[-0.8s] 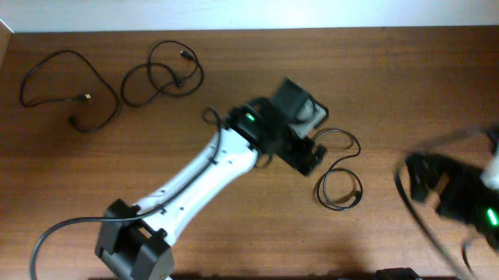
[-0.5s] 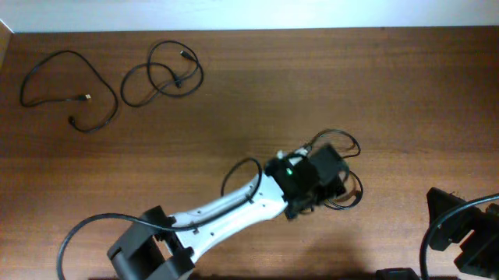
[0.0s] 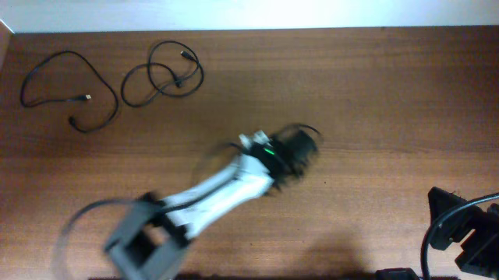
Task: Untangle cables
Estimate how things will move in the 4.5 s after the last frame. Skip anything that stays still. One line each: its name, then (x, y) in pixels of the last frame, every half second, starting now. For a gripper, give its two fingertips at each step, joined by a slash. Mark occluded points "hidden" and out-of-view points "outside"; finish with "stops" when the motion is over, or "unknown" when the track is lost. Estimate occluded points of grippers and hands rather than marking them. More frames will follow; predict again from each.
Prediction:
black USB cable: (295, 156) (92, 173) (117, 169) stops
robot's left gripper: (273, 175)/(273, 175) (81, 183)/(81, 183) (98, 160)/(119, 127) (121, 174)/(169, 173) (117, 246)/(170, 247) (93, 234)/(156, 243) (144, 169)/(186, 172) (139, 169)/(181, 171) stops
robot's right gripper: (431, 191)/(487, 206) (431, 191)/(487, 206) (431, 190)/(487, 206) (431, 191)/(487, 206) (431, 190)/(487, 206) (431, 190)/(487, 206) (431, 191)/(487, 206) (431, 190)/(487, 206) (366, 163)/(411, 158) (362, 167)/(403, 168)

